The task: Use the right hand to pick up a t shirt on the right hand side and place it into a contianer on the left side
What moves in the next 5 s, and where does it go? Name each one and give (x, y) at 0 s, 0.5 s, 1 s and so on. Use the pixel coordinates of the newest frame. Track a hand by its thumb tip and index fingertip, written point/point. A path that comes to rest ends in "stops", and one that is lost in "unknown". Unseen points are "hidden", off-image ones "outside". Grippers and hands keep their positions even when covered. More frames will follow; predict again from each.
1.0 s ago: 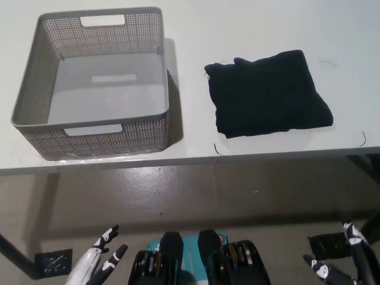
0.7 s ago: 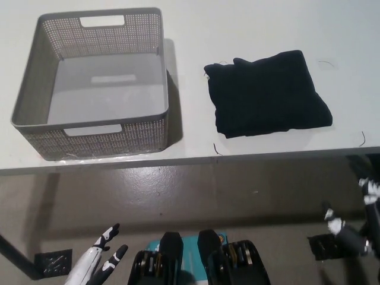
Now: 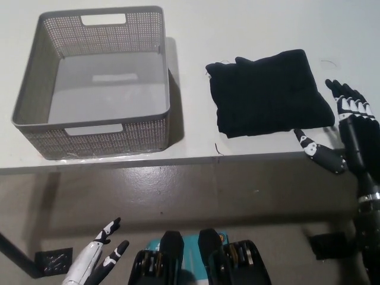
black t-shirt: (268, 96) (268, 96) (268, 96) (268, 96) (268, 96) (269, 94) (275, 94) (271, 82) (252, 40) (193, 22) (93, 43)
left robot hand: (128, 242)/(119, 219) (129, 238)/(121, 215) (131, 235)/(123, 211) (133, 233)/(125, 209) (134, 233)/(127, 209) (136, 233)/(129, 209) (136, 233)/(129, 209) (136, 233)/(129, 209) (138, 235)/(131, 211) (150, 238)/(143, 214) (172, 241)/(167, 216)
right robot hand: (296, 130)/(327, 81) (273, 130)/(295, 81) (254, 136)/(275, 87) (256, 149)/(275, 99) (252, 141)/(272, 91) (251, 129)/(262, 85) (269, 100)/(272, 88) (275, 72)/(278, 62) outside outside outside

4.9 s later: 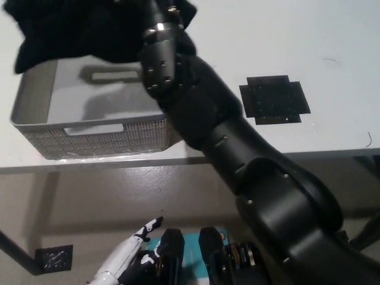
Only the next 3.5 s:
black t-shirt: (97, 24) (83, 97) (84, 97) stops
left robot hand: (167, 242)/(162, 218) (188, 239)/(182, 212) (191, 243)/(185, 216) (182, 241)/(176, 216) (168, 248)/(164, 223) (152, 244)/(144, 222) (142, 241)/(134, 219) (138, 238)/(130, 217)
right robot hand: outside outside (84, 16)/(99, 0) (126, 62)/(139, 17) (234, 158)/(257, 104) (298, 253)/(331, 199) (309, 282)/(335, 240) (304, 284)/(328, 245)

